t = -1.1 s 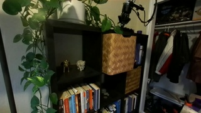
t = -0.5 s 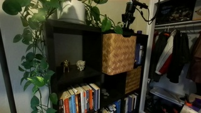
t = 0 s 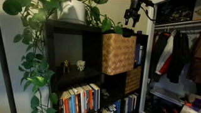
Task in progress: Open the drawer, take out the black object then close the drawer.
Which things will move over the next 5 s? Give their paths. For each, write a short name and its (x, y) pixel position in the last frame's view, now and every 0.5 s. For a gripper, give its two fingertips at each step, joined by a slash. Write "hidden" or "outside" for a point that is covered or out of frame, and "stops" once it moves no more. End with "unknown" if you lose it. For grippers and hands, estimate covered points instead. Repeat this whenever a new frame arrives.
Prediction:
gripper: (133, 27)/(126, 25) (129, 37)/(125, 36) (126, 38)/(125, 38) (128, 38)/(127, 38) (130, 44)/(129, 44) (131, 46)/(125, 45) (127, 46)/(124, 45) (123, 46)/(122, 46) (121, 46)/(120, 46) stops

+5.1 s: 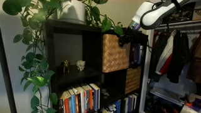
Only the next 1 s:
gripper: (121, 46)/(120, 46) (126, 45)/(121, 43) (138, 41)/(131, 39)

